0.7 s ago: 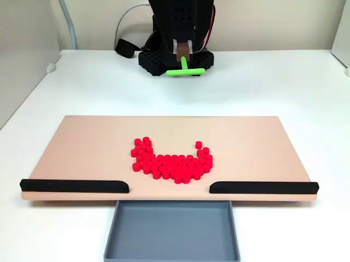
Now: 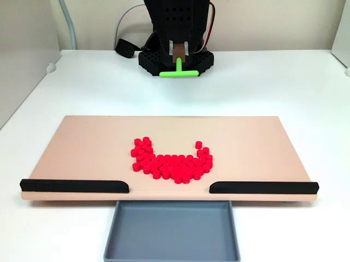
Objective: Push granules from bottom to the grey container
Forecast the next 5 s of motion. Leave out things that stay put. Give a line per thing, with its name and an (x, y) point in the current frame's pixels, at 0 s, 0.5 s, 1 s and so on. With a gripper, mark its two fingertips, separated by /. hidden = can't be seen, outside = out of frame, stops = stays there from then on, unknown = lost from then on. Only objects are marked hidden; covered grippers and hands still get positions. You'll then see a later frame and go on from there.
green T-shaped pusher with brown handle: (179, 63) (181, 65) (183, 67) (183, 69) (175, 70) (160, 73) (146, 89) (144, 104) (146, 115) (146, 124) (147, 133)
black robot gripper: (171, 52)/(187, 52) (173, 54)/(189, 54) (175, 56)/(192, 56) (175, 58)/(191, 58) (168, 58)/(184, 58) (153, 61)/(169, 61) (140, 77)/(155, 77) (139, 90)/(155, 90) (140, 101)/(157, 101) (139, 110)/(156, 110) (138, 118)/(155, 118)

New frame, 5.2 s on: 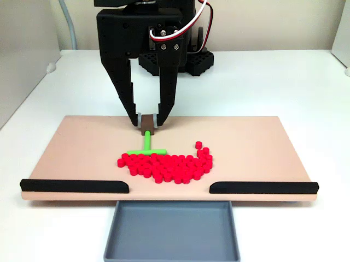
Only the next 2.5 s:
green T-shaped pusher with brown handle: (147, 138) (153, 120) (171, 78) (177, 68) (174, 67) (171, 67)
black robot gripper: (139, 123)/(156, 123) (143, 105)/(160, 105) (163, 66)/(181, 66) (168, 57)/(186, 57) (165, 57)/(183, 57) (162, 57)/(180, 57)

